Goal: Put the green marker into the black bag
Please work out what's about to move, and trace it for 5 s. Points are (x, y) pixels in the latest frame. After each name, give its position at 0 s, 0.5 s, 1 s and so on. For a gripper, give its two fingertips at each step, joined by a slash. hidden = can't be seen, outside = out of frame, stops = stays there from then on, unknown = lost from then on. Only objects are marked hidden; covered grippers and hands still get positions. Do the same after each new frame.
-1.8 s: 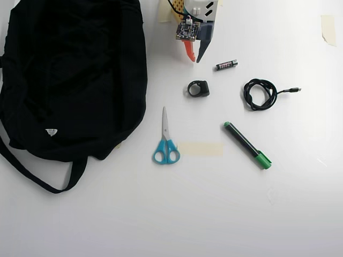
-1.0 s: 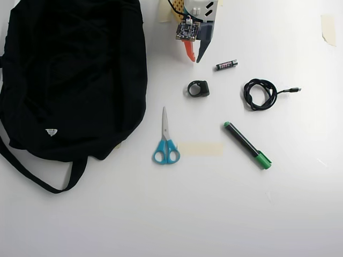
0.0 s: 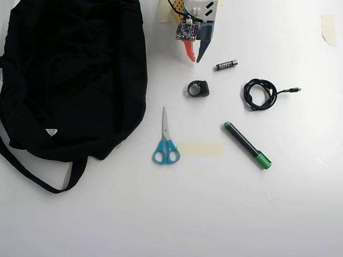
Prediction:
gripper: (197, 62)/(197, 62) (197, 62)/(197, 62) (197, 62)/(197, 62) (197, 62)/(197, 62) (197, 62)/(197, 62) (199, 65)/(199, 65) (202, 72)/(202, 72) (205, 90)/(205, 90) (208, 107)/(208, 107) (211, 125)/(211, 125) (212, 141)/(212, 141)

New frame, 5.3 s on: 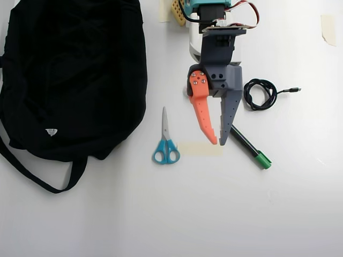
gripper: (217, 141)/(217, 141) (217, 141)/(217, 141) (217, 141)/(217, 141) (210, 140)/(210, 140) (206, 126)/(206, 126) (204, 112)/(204, 113) (204, 112)/(204, 112) (204, 112)/(204, 112) (216, 111)/(216, 111) (229, 109)/(229, 109) (247, 104)/(247, 104)

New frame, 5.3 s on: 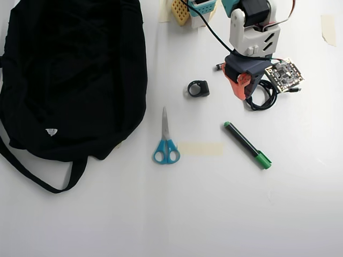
gripper: (249, 105)/(249, 105) (251, 120)/(251, 120) (250, 120)/(250, 120) (240, 118)/(240, 119) (242, 130)/(242, 131) (243, 138)/(243, 139) (238, 136)/(238, 137) (248, 133)/(248, 135) (247, 137)/(247, 138) (248, 138)/(248, 139) (249, 139)/(247, 144)

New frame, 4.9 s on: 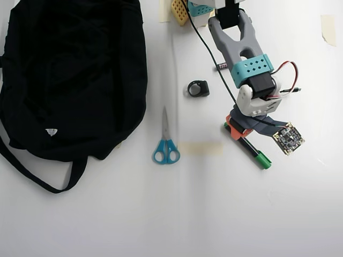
gripper: (249, 139)/(248, 143) (249, 139)/(246, 150) (255, 136)/(250, 153) (262, 133)/(257, 152) (260, 132)/(254, 153) (258, 132)/(252, 152) (252, 132)/(249, 148) (250, 134)/(247, 148) (250, 134)/(249, 142) (250, 134)/(249, 141) (251, 134)/(250, 138)

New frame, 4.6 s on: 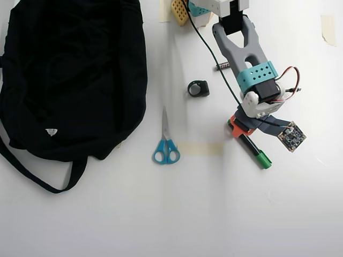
green marker: (249, 143) (254, 141) (253, 141) (253, 140) (254, 140) (258, 141) (263, 142) (268, 143) (271, 142) (266, 138) (258, 133)
gripper: (250, 134)/(249, 141) (251, 134)/(250, 138) (249, 134)/(248, 137) (249, 134)/(248, 137) (250, 132)/(250, 136) (251, 130)/(250, 134) (255, 131)/(253, 135) (260, 131)/(259, 135) (263, 130)/(262, 134) (256, 132)/(255, 135) (250, 125)/(249, 128)

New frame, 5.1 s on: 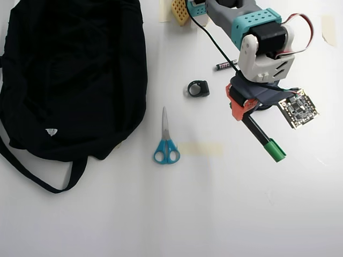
green marker: (257, 132) (233, 129) (210, 127) (191, 126) (168, 120) (134, 109) (94, 86) (57, 34) (77, 58) stops
gripper: (250, 122)/(248, 125) (231, 111)/(229, 114) (208, 118)/(205, 121) (193, 118)/(190, 120) (173, 113)/(169, 115) (140, 102)/(136, 102) (105, 79)/(100, 78) (66, 32)/(62, 29) (67, 38)/(53, 30) (69, 42)/(41, 28) (142, 103)/(114, 107)

